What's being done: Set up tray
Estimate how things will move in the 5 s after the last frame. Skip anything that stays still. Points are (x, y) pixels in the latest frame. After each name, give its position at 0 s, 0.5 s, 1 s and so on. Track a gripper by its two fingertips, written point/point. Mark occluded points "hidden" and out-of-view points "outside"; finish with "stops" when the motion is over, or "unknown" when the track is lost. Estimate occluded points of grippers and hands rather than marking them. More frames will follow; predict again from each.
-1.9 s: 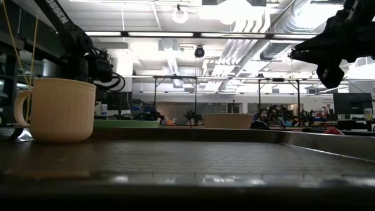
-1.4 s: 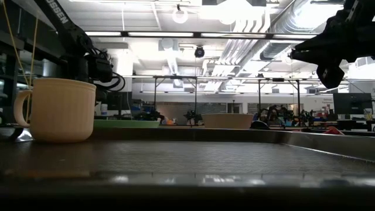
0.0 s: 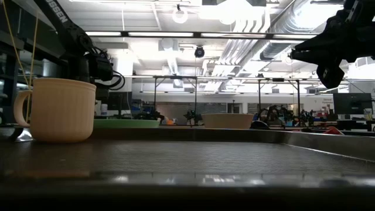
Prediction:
green plate: (122, 125) (122, 125) (123, 125) (126, 124) (129, 124) (138, 108) (144, 88) (145, 77) (152, 71) (159, 65) (162, 63)
robot's left gripper: (84, 120)/(85, 120) (86, 120)/(86, 120) (87, 119)/(87, 119) (89, 119)/(89, 119) (93, 116)/(93, 116) (114, 96)/(114, 96) (119, 79)/(119, 79) (120, 77)/(120, 77) (127, 75)/(127, 75) (132, 71)/(132, 71) (133, 70)/(133, 70)

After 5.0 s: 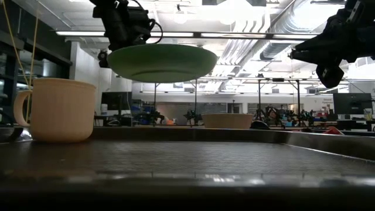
green plate: (162, 63) (162, 57) (162, 52) (162, 34) (161, 27) (162, 21) (168, 13) (157, 13) (155, 11) (141, 8) (132, 15)
robot's left gripper: (133, 70)/(133, 70) (134, 68)/(134, 68) (135, 64)/(135, 64) (137, 57)/(137, 57) (135, 54)/(135, 54) (137, 53)/(138, 53) (137, 53)/(137, 53) (138, 56)/(138, 56) (135, 57)/(135, 57) (128, 58)/(128, 57) (126, 66)/(126, 66)

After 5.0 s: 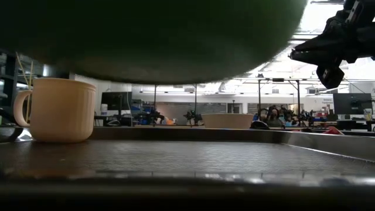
green plate: (132, 15) (114, 47) (105, 88) (101, 113) (99, 123) (97, 127) (94, 126) (94, 127) (95, 124) (96, 122) (96, 121)
robot's left gripper: (126, 66)/(126, 66) (120, 80)/(120, 80) (113, 89)/(113, 89) (114, 97)/(114, 97) (115, 99)/(115, 99) (116, 103)/(116, 103) (113, 113)/(113, 113) stops

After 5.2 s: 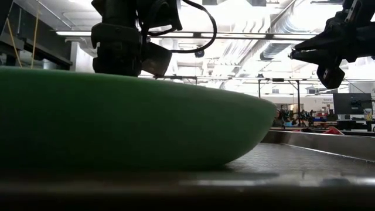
green plate: (97, 120) (107, 117) stops
robot's left gripper: (114, 112)/(113, 111) (121, 96)/(120, 94) (144, 69)/(144, 66) (162, 39)/(162, 37) (163, 24)/(163, 23) (160, 19)/(159, 18) (153, 6)/(152, 5) (141, 5)/(140, 4) (129, 15)/(128, 14) (120, 15)/(119, 14) (117, 23)/(116, 21)

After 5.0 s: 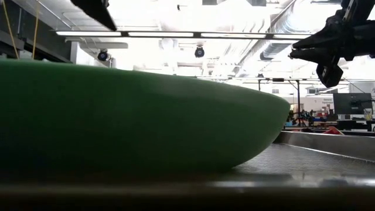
robot's left gripper: (117, 23)/(116, 21) (111, 20)/(110, 19) (106, 11)/(104, 10) (99, 21)/(97, 19) (96, 24)/(93, 22) (91, 21)/(89, 19) (84, 18)/(82, 16) (83, 23)/(81, 21) (84, 36)/(82, 34) (85, 43)/(82, 41) (84, 47)/(81, 44)
robot's right gripper: (292, 46)/(291, 52) (293, 45)/(291, 51) (293, 45)/(291, 51) (293, 45)/(291, 50) (293, 44)/(291, 50) (293, 44)/(291, 50) (293, 44)/(291, 50) (292, 45)/(291, 51) (290, 42)/(289, 48) (290, 33)/(289, 38) (289, 15)/(288, 20)

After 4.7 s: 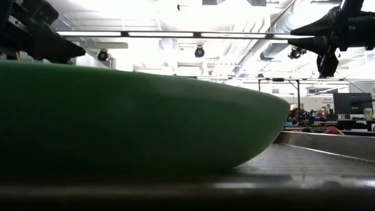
robot's right gripper: (290, 33)/(289, 39) (285, 10)/(285, 15) (260, 17)/(261, 20) (232, 25)/(234, 27) (229, 58)/(231, 59) (229, 58)/(231, 59) (229, 58)/(230, 59) (228, 56)/(231, 60) (235, 60)/(237, 65) (230, 72)/(231, 77) (231, 92)/(232, 95)

